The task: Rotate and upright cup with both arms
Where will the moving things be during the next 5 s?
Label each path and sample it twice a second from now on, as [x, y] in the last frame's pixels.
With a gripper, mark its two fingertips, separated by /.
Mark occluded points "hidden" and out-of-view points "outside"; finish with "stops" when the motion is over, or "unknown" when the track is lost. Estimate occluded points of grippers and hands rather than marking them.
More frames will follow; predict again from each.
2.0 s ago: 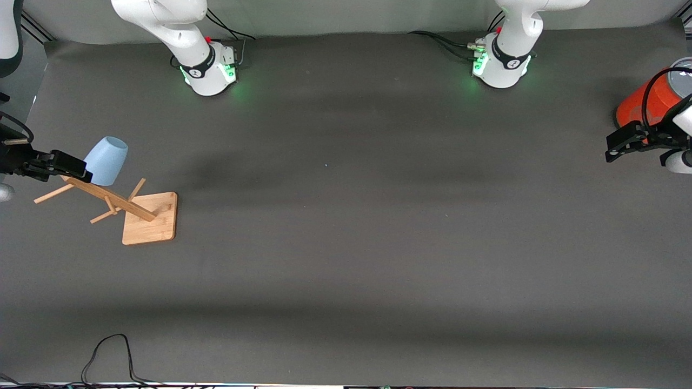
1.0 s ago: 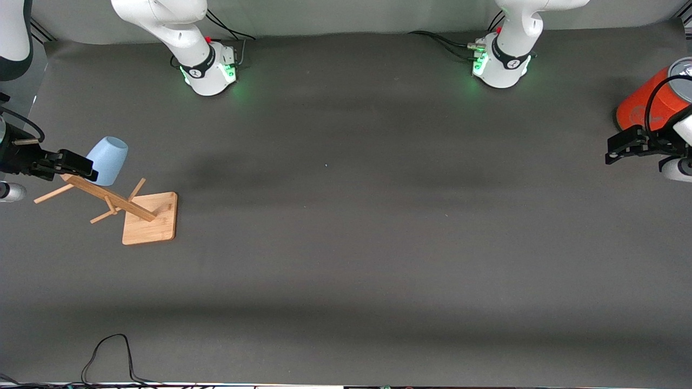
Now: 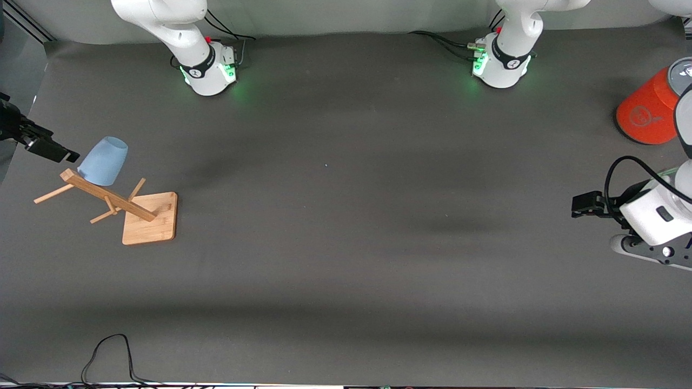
light blue cup: [106, 161] [106, 161] [106, 161] [106, 161] [115, 151] [168, 124] [253, 123] [326, 153] [363, 175] [370, 181] [375, 186]
robot's left gripper: [575, 213]/[621, 224] [575, 212]/[621, 223] [563, 209]/[609, 221] [561, 209]/[607, 221] [561, 209]/[607, 220] [562, 209]/[608, 220] [562, 209]/[608, 220] [562, 209]/[608, 220] [562, 209]/[608, 220] [560, 208]/[606, 220] [553, 207]/[599, 219]
robot's right gripper: [51, 137]/[76, 158] [76, 150]/[96, 171] [95, 156]/[114, 176] [99, 158]/[114, 176] [106, 149]/[121, 167] [158, 120]/[172, 141] [242, 110]/[251, 135] [330, 145]/[333, 171] [362, 170]/[361, 193] [369, 177]/[368, 198] [369, 176]/[367, 199]

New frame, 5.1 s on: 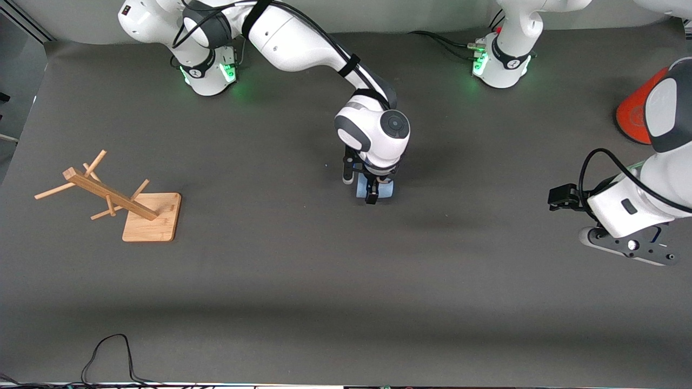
light blue cup: [375, 187] [375, 191] [374, 198] [375, 207] [376, 215] [378, 222] [378, 224] [381, 218] [383, 213] [385, 209] [387, 207]
robot's left gripper: [553, 207]/[598, 219] [551, 206]/[596, 218] [519, 200]/[563, 212] [438, 182]/[481, 190] [371, 198]/[405, 206] [346, 212]/[374, 222] [347, 216]/[371, 228] [354, 214]/[375, 228] [361, 212]/[376, 221] [368, 205]/[387, 217] [370, 199]/[390, 214]
robot's right gripper: [369, 175]/[367, 200] [368, 171]/[367, 197] [331, 139]/[335, 172] [220, 142]/[237, 178] [97, 150]/[125, 177] [50, 169]/[84, 180] [39, 187]/[78, 189] [43, 188]/[82, 189] [51, 189]/[91, 189] stops

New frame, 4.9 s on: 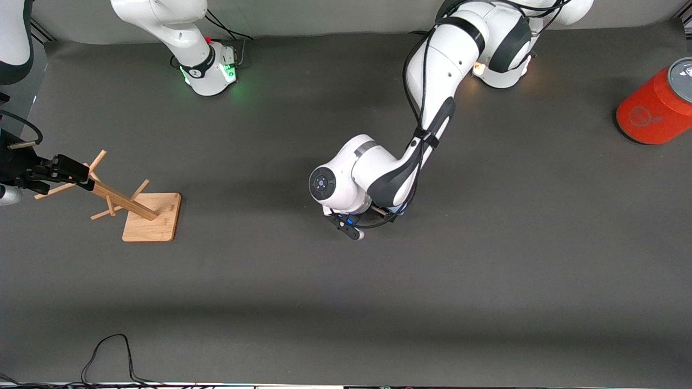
light blue cup: [386, 206] [391, 207] [390, 202] [391, 204] hidden [381, 229] [369, 226] [369, 221] stops
robot's left gripper: [370, 199]/[391, 214] [375, 201]/[390, 213] [385, 209]/[386, 210] [389, 214]/[391, 216] [405, 228]/[407, 229] [399, 234]/[402, 235] [376, 235]/[378, 236] [379, 227]/[381, 228] [381, 229]/[383, 230] [379, 231]/[382, 232] [373, 225]/[397, 233]

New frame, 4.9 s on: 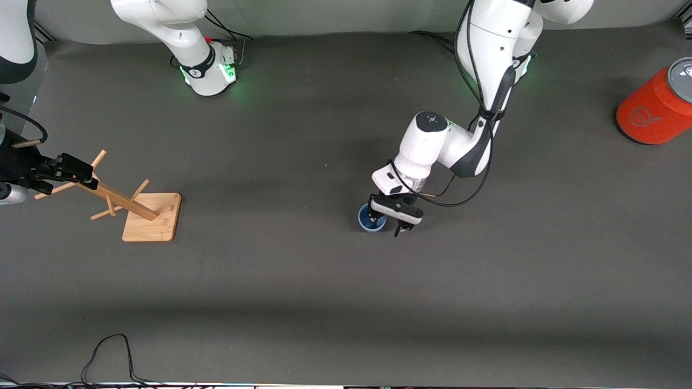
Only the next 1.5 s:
robot's left gripper: [373, 227]/[393, 234] [376, 220]/[410, 228] [454, 224]/[496, 231] [535, 197]/[583, 201]

